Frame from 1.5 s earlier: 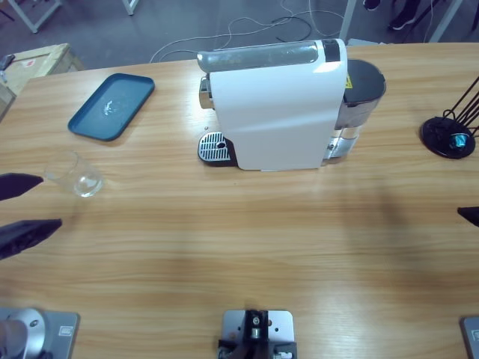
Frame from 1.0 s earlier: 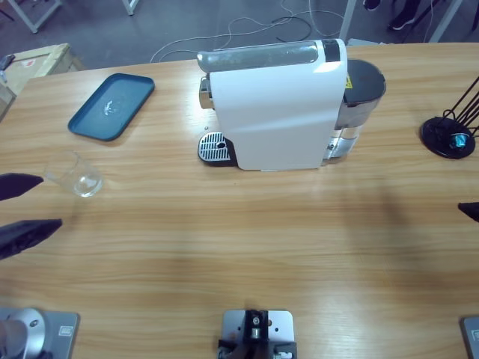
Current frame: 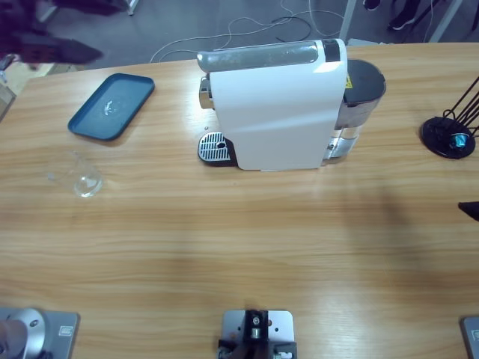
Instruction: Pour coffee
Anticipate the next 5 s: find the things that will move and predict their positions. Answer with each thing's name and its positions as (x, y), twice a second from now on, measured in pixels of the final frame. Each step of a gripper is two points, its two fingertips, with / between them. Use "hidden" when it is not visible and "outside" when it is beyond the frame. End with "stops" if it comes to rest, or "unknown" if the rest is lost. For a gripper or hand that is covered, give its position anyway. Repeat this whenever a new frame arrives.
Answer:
silver coffee machine lid: (257, 56) (257, 56) (257, 56) (311, 25) stops
left gripper: (127, 7)/(103, 55) (170, 31)/(158, 60) (212, 55)/(212, 65) outside (126, 88)/(144, 102) (109, 116)/(143, 152) (112, 113)/(146, 147) (115, 109)/(150, 143) (117, 111)/(151, 145) (120, 113)/(153, 146) (123, 115)/(156, 149)
right gripper: (457, 205)/(478, 167) (457, 203)/(478, 165) (456, 201)/(478, 164) outside outside (449, 139)/(460, 130) (448, 141)/(459, 131) (448, 142)/(458, 132) (448, 141)/(458, 132) (449, 140)/(458, 132) (451, 138)/(457, 132)

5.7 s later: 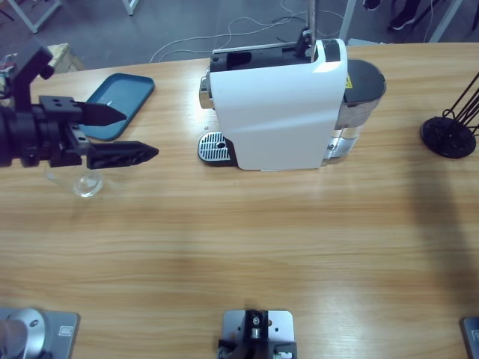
silver coffee machine lid: (312, 25) (312, 25) (312, 25) (312, 25) (312, 25) (312, 25) (312, 25) (311, 25) (304, 25) (285, 25) (264, 33)
blue coffee capsule: hidden (454, 42) (219, 18) (222, 48) (229, 51) hidden hidden hidden hidden hidden hidden
left gripper: (127, 117)/(159, 151) (124, 120)/(156, 153) (110, 112)/(142, 147) (105, 109)/(138, 143) (105, 109)/(138, 143) (104, 109)/(138, 143) (103, 109)/(137, 142) (97, 108)/(131, 141) (95, 111)/(128, 144) (95, 113)/(128, 147) (95, 115)/(128, 149)
right gripper: outside (439, 54)/(451, 43) (222, 27)/(227, 16) (226, 55)/(230, 45) (231, 58)/(235, 47) (239, 58)/(241, 45) (245, 57)/(247, 42) outside outside outside (211, 10)/(214, 5)

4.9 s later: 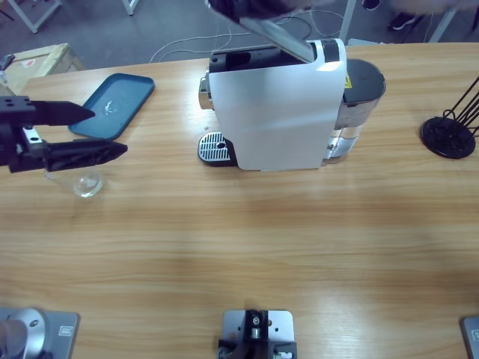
silver coffee machine lid: (265, 31) (261, 45) (257, 56) stops
clear glass cup: (75, 174) (75, 174) (75, 174) (75, 174) (75, 174) (84, 170) (95, 166) (106, 161) (157, 137) (198, 126) (207, 129)
left gripper: (95, 114)/(128, 148) (95, 117)/(128, 151) (88, 118)/(117, 146) (59, 121)/(73, 126) (60, 156)/(83, 162) (70, 161)/(97, 167) (82, 159)/(112, 165) (95, 157)/(126, 163) (151, 121)/(174, 150) (197, 110)/(212, 141) (208, 115)/(221, 145)
right gripper: (210, 4)/(213, 0) (215, 33)/(218, 27) (234, 52)/(236, 46) (313, 56)/(316, 49) (418, 133)/(424, 126) outside outside outside outside outside outside

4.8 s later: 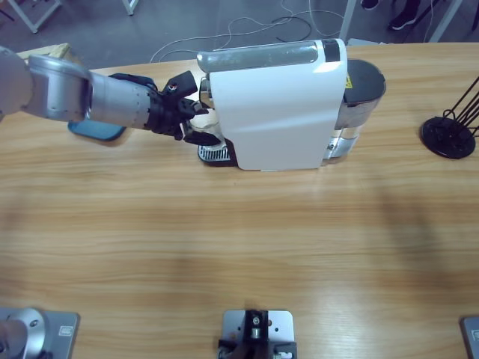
left gripper: (208, 111)/(221, 142) (203, 119)/(216, 152) (185, 124)/(201, 160) (146, 130)/(170, 161) (125, 133)/(155, 163) (126, 134)/(156, 164) stops

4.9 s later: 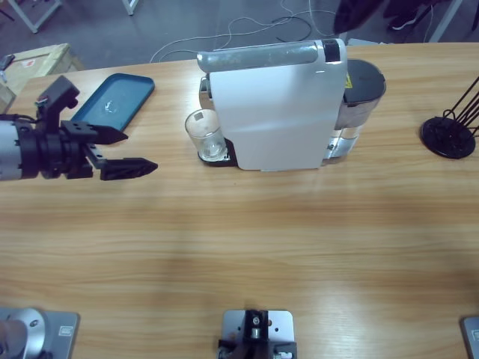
left gripper: (129, 137)/(158, 165) (128, 136)/(158, 165) (126, 134)/(156, 164) (124, 132)/(154, 163) (125, 134)/(154, 165) (126, 137)/(155, 169) (128, 141)/(156, 174) (129, 142)/(158, 176) (129, 140)/(158, 174) (129, 132)/(158, 166) (128, 126)/(158, 160)
right gripper: (334, 34)/(336, 30) (330, 40)/(332, 35) (327, 43)/(329, 38) (328, 43)/(330, 38) (340, 68)/(351, 58) (366, 129)/(399, 105) (386, 178)/(437, 142) (389, 179)/(440, 143) stops

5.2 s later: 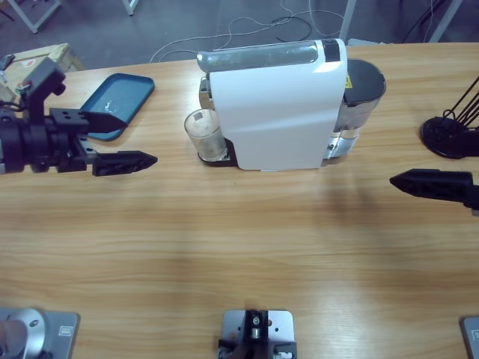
clear glass cup: (207, 135) (207, 135) (207, 135) (207, 135) (207, 135) (205, 134) (198, 133) (191, 132) (164, 119) (83, 73) (96, 85)
left gripper: (128, 125)/(158, 159) (129, 123)/(159, 159) (143, 112)/(169, 150) (170, 102)/(190, 140) (186, 106)/(205, 143) (198, 110)/(216, 145) (195, 110)/(212, 142) (191, 110)/(208, 138) (164, 100)/(183, 120) (73, 60)/(100, 63) (88, 71)/(112, 75)
right gripper: (389, 180)/(439, 145) (389, 183)/(438, 147) (387, 188)/(436, 151) (383, 194)/(430, 157) (376, 195)/(423, 160) (371, 197)/(417, 161) (371, 196)/(416, 161) (370, 196)/(416, 160) (369, 195)/(414, 160) (362, 196)/(407, 162) (355, 197)/(400, 164)

